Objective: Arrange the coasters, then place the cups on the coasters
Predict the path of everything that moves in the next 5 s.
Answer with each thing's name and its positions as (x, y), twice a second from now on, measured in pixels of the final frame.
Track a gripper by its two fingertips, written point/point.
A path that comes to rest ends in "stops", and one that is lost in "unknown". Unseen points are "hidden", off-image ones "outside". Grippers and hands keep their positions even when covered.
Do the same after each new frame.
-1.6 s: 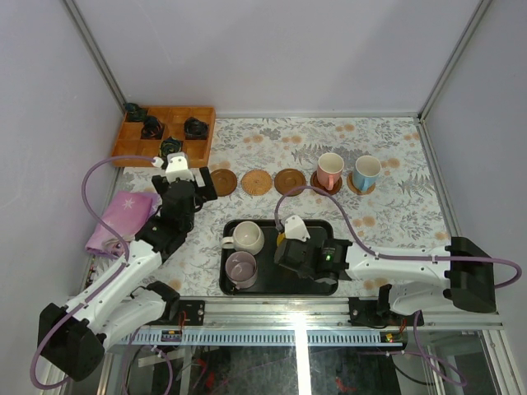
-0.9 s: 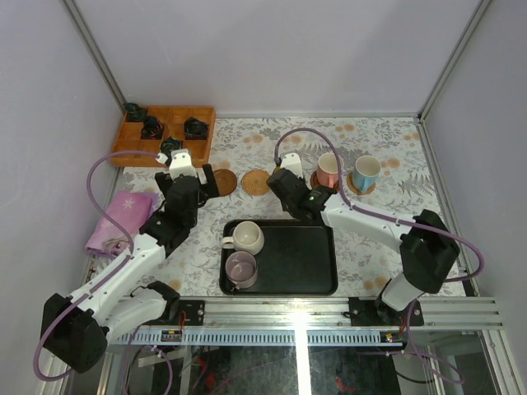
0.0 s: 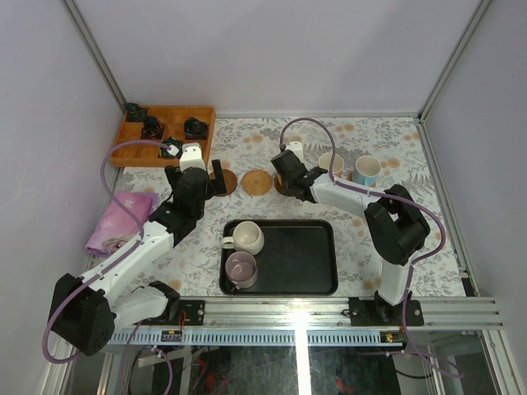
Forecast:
robot's left gripper: (188, 179)/(218, 175) (189, 179)/(219, 175) (190, 179)/(220, 176) (191, 179)/(221, 176) (192, 179)/(222, 176) (192, 179)/(222, 176) (185, 179)/(215, 175) (179, 181)/(210, 176) (184, 184)/(215, 182) (187, 180)/(216, 184) (207, 195)/(231, 208)
robot's right gripper: (291, 186)/(295, 186) (290, 187)/(293, 186) (290, 187)/(294, 187) (291, 188)/(294, 188) (287, 188)/(299, 187) (287, 188)/(300, 187) (284, 190)/(298, 190) (283, 191)/(296, 190) (283, 191)/(296, 191) (286, 190)/(304, 189) (302, 194)/(323, 194)

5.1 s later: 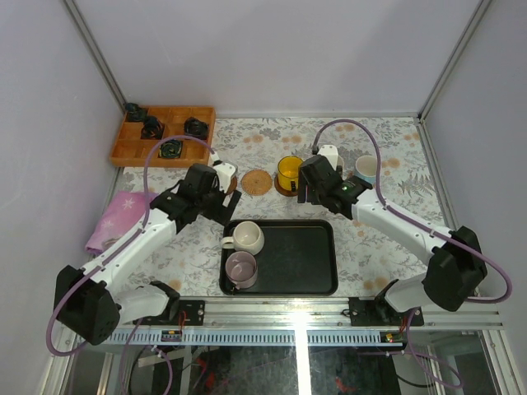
white mug: (246, 237) (246, 237) (246, 237) (246, 237) (247, 237) (253, 234) (264, 232) (274, 232) (277, 233) (279, 232) (281, 230)
robot's left gripper: (209, 201)/(232, 214) (213, 216)/(234, 225) (210, 227)/(230, 229) (214, 235)/(235, 236) (212, 240)/(234, 243) (215, 240)/(238, 245) (231, 233)/(253, 240) (246, 228)/(262, 235) (255, 234)/(269, 244) (259, 242)/(266, 249) (263, 245)/(265, 247)

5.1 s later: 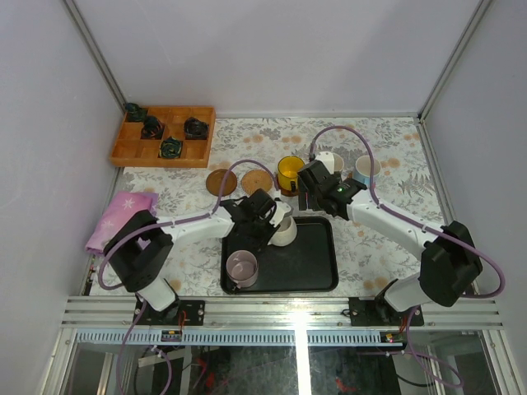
white mug: (281, 230) (268, 207) (253, 175) hidden hidden hidden hidden hidden hidden hidden hidden
robot's left gripper: (262, 245)/(264, 247) (250, 224)/(253, 226) (241, 196)/(245, 197) (247, 193)/(250, 193) (244, 195)/(247, 196) (245, 198)/(248, 198) (246, 197)/(249, 197) (245, 193)/(249, 194) stops
robot's right gripper: (306, 202)/(328, 200) (310, 204)/(327, 202) (318, 204)/(321, 204) (319, 203)/(321, 203) (318, 202)/(318, 202) (316, 203)/(316, 203) (314, 205)/(314, 205) stops

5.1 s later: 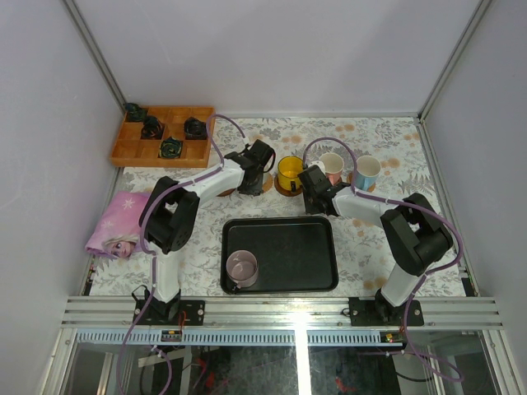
robot's left gripper: (248, 193)/(252, 193) (250, 196)/(253, 197) (249, 196)/(252, 197) (246, 195)/(257, 195) (248, 193)/(258, 193) (239, 189)/(254, 189) (224, 205)/(242, 206) (228, 223)/(247, 225) (223, 235)/(247, 237) (221, 265)/(244, 269) (215, 287)/(239, 290)
robot's right gripper: (313, 207)/(313, 207) (312, 208)/(312, 208) (312, 208)/(312, 208) (312, 208)/(312, 208) (312, 209)/(312, 209) (315, 212)/(315, 212) (316, 213)/(316, 213) (316, 218)/(316, 218) (315, 205)/(317, 204) (313, 193)/(332, 189) (326, 211)/(349, 208)

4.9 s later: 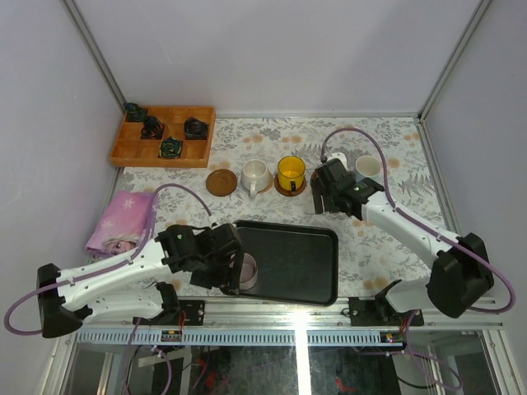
purple mug: (241, 272) (241, 272) (241, 269) (244, 263) (249, 235) hidden hidden (214, 172) (217, 173) stops
robot's left gripper: (214, 287)/(238, 291) (225, 287)/(244, 290) (234, 285)/(241, 286) (237, 283)/(240, 284) (247, 251)/(250, 251) (226, 220)/(230, 220) (204, 193)/(207, 192) (208, 182)/(211, 181) (214, 183)/(217, 183) stops
robot's right gripper: (322, 206)/(344, 202) (334, 216)/(357, 214) (337, 223)/(361, 221) (338, 225)/(362, 223) (341, 226)/(363, 225) (337, 223)/(356, 222) (330, 214)/(346, 213) (323, 205)/(339, 203) stops

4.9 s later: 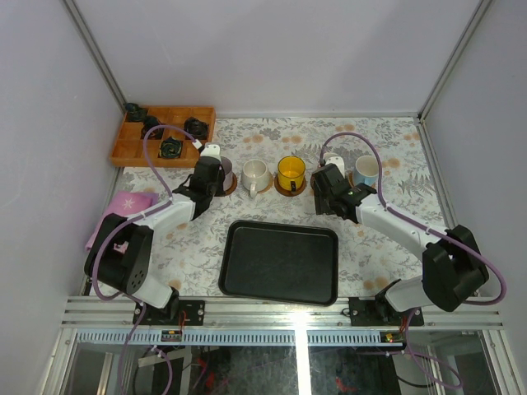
robot's left gripper: (214, 182)/(217, 182) (211, 181)/(218, 181) (208, 184)/(215, 184) (207, 182)/(214, 181) (213, 195)/(217, 194) (223, 219)/(236, 218) (226, 229)/(238, 229) (225, 237)/(235, 237) (225, 241)/(234, 240) stops
robot's right gripper: (322, 206)/(337, 204) (321, 205)/(336, 203) (319, 204)/(334, 202) (319, 205)/(334, 203) (333, 214)/(341, 213) (326, 249)/(344, 245) (327, 256)/(342, 253) (323, 245)/(337, 243) (321, 236)/(335, 234) (320, 232)/(333, 229) (320, 231)/(333, 229)

